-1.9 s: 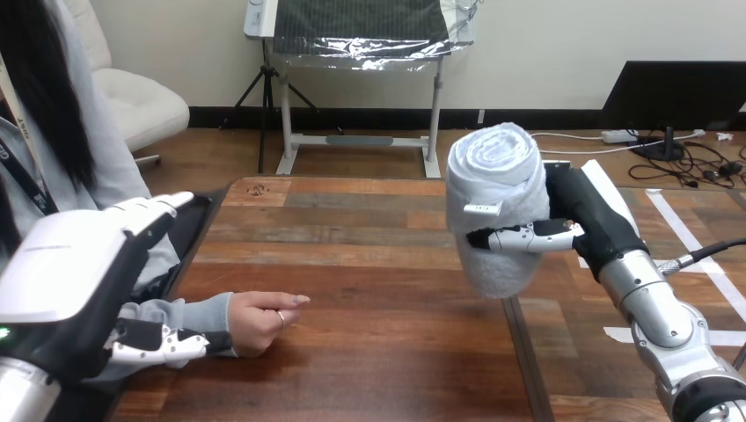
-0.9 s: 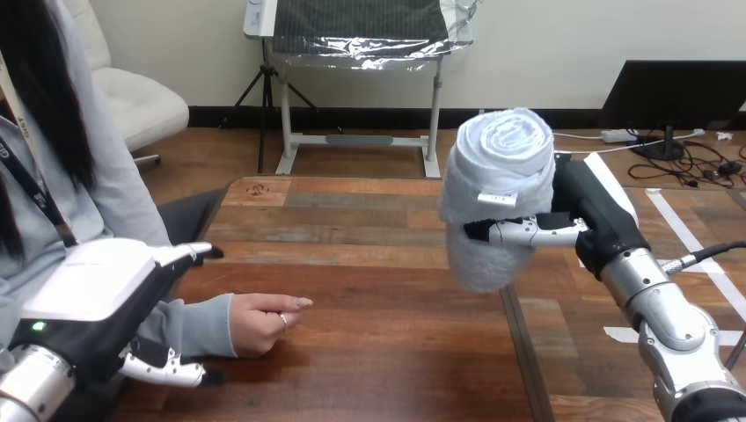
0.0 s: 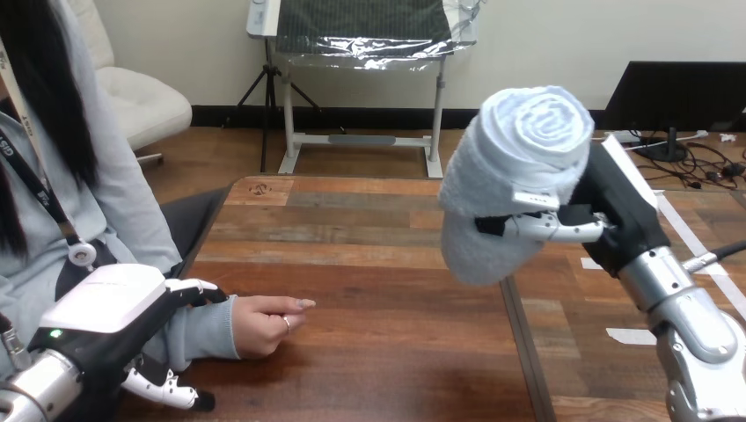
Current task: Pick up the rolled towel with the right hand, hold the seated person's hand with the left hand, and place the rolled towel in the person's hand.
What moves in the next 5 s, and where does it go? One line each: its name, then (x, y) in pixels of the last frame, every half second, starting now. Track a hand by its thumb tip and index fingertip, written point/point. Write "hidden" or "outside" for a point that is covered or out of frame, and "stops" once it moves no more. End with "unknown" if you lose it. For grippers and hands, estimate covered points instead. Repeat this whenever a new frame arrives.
rolled light blue towel: (513, 184) (528, 193) (546, 201) (552, 203) (549, 203) (541, 211) (522, 230) (493, 246) (463, 251) (430, 266) (395, 287)
left robot hand: (212, 402)/(225, 297) (213, 408)/(221, 299) (215, 411)/(225, 301) (217, 405)/(230, 300) (221, 394)/(230, 303) (224, 389)/(232, 305) (228, 391)/(234, 307) (232, 391)/(239, 306) (239, 388)/(246, 303) (252, 376)/(259, 290) (269, 358)/(274, 270)
right robot hand: (476, 224)/(492, 173) (490, 236)/(506, 181) (504, 244)/(522, 189) (508, 249)/(528, 192) (505, 252)/(526, 194) (498, 258)/(518, 201) (482, 272)/(500, 218) (459, 285)/(474, 233) (433, 289)/(446, 237) (403, 303)/(414, 249) (371, 325)/(380, 266)
person's hand: (315, 303)/(303, 321) (318, 306)/(305, 323) (321, 309)/(306, 326) (322, 313)/(307, 331) (324, 320)/(309, 339) (327, 328)/(311, 348) (330, 330)/(314, 351) (332, 320)/(328, 354) (335, 297)/(357, 362) (340, 281)/(376, 354) (346, 269)/(388, 337)

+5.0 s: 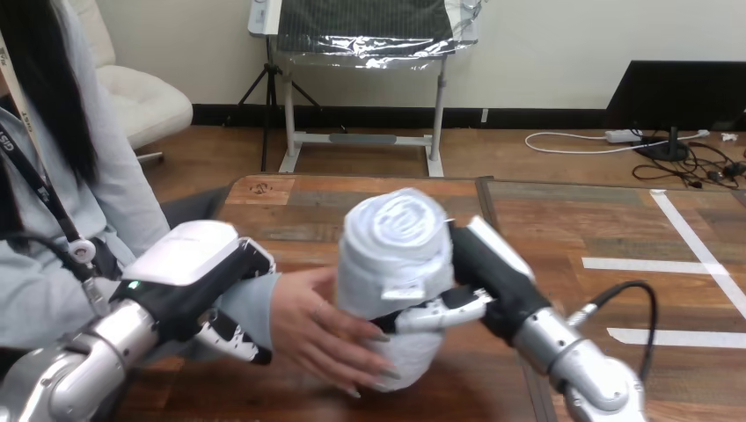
rolled light blue towel: (395, 287) (388, 286) (383, 285) (381, 283) (380, 270) (382, 265) (383, 259) (384, 250) (386, 242) stops
left robot hand: (269, 358)/(274, 270) (277, 354)/(281, 265) (284, 350)/(287, 260) (289, 349)/(291, 259) (295, 340)/(297, 249) (298, 334)/(300, 244) (299, 328)/(302, 238) (302, 319)/(307, 228) (307, 312)/(319, 215) (313, 307)/(333, 200) (319, 306)/(343, 186)
right robot hand: (371, 325)/(380, 266) (368, 320)/(375, 264) (363, 317)/(371, 262) (354, 317)/(369, 261) (351, 303)/(368, 251) (352, 297)/(371, 246) (352, 291)/(373, 242) (351, 286)/(373, 237) (352, 280)/(375, 231) (354, 277)/(377, 226) (357, 280)/(381, 228)
person's hand: (346, 269)/(388, 337) (343, 263)/(391, 330) (340, 258)/(391, 321) (339, 258)/(385, 310) (339, 248)/(380, 294) (341, 243)/(378, 288) (342, 239)/(378, 283) (343, 231)/(378, 277) (344, 222)/(380, 269) (347, 215)/(383, 263) (349, 216)/(384, 264)

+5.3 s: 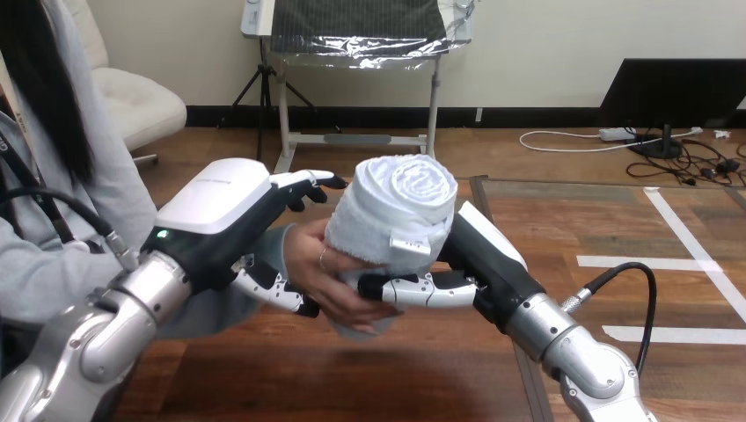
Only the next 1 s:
rolled light blue towel: (389, 242) (382, 251) (378, 252)
left robot hand: (318, 311)/(345, 184) (314, 318)/(333, 187) (314, 333)/(325, 195)
right robot hand: (359, 286)/(385, 232) (361, 293)/(385, 235) (367, 298)/(385, 237)
person's hand: (349, 220)/(384, 267) (344, 230)/(380, 277) (339, 232)/(377, 281)

